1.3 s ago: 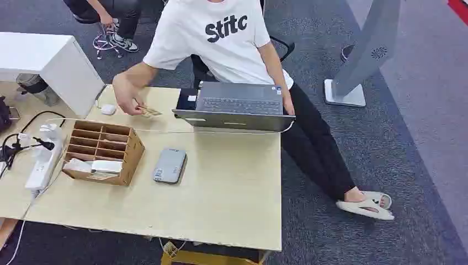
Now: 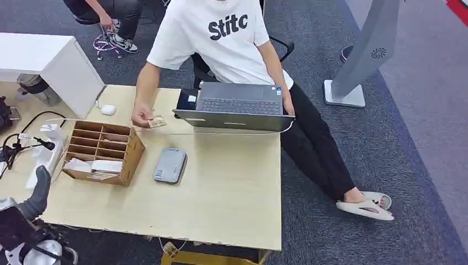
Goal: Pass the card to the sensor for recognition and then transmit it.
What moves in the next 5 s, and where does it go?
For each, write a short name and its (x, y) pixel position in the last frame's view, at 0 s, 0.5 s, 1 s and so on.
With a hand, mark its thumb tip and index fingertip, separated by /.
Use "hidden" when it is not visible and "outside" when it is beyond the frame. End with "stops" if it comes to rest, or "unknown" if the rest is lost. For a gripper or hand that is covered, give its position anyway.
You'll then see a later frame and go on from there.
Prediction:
gold card: (156, 122) (142, 113) (129, 105) (116, 97) (137, 120) (159, 142) (160, 153) (160, 156) (147, 132) (126, 100) (105, 73)
robot hand: (42, 168)/(1, 176) (66, 146)/(38, 148) (89, 124)/(75, 121) (113, 102)/(112, 94) (135, 123)/(135, 115) (156, 145)/(157, 136) (157, 155)/(158, 147) (157, 159)/(158, 151) (145, 135)/(145, 127) (124, 104)/(122, 95) (103, 78)/(100, 68)
human hand on the left: (152, 118)/(148, 125) (141, 110)/(139, 117) (130, 103)/(130, 110) (118, 95)/(121, 102) (149, 112)/(150, 118) (180, 129)/(178, 134) (181, 130)/(179, 135) (182, 130)/(180, 135) (169, 124)/(170, 131) (141, 102)/(144, 110) (110, 72)/(110, 79)

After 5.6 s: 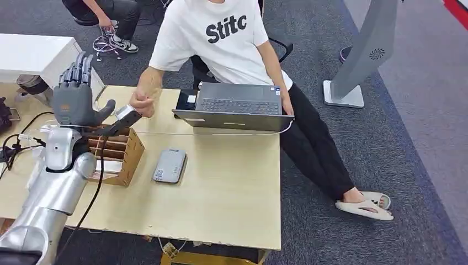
gold card: (151, 91) (159, 101) (167, 111) (175, 119) stops
robot hand: (112, 102)/(90, 56) (109, 124)/(95, 82) (107, 146)/(99, 108) (109, 166)/(110, 132) (109, 177)/(117, 144) (102, 186)/(110, 152) (98, 188)/(104, 154) (100, 187)/(106, 156) (102, 183)/(108, 158) (103, 178)/(105, 163) (103, 166)/(103, 156)
human hand on the left: (151, 100)/(148, 106) (162, 107)/(158, 114) (172, 114)/(169, 121) (182, 121)/(179, 127) (182, 122)/(179, 128) (183, 122)/(181, 128) (183, 122)/(181, 128) (183, 122)/(182, 128) (182, 122)/(182, 128) (182, 122)/(182, 128) (168, 122)/(164, 127)
bystander's hand: (113, 28)/(111, 32) (117, 19)/(114, 23) (121, 10)/(117, 13) outside outside outside outside outside outside outside outside

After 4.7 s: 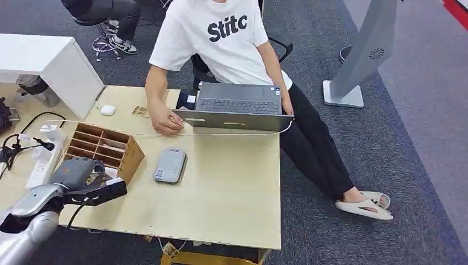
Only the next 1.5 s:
robot hand: (102, 176)/(103, 165) (103, 160)/(103, 149) (103, 143)/(103, 133) (103, 126)/(103, 117)
human hand on the left: (182, 122)/(182, 128) (158, 121)/(153, 126) (135, 120)/(123, 125) (111, 119)/(94, 123)

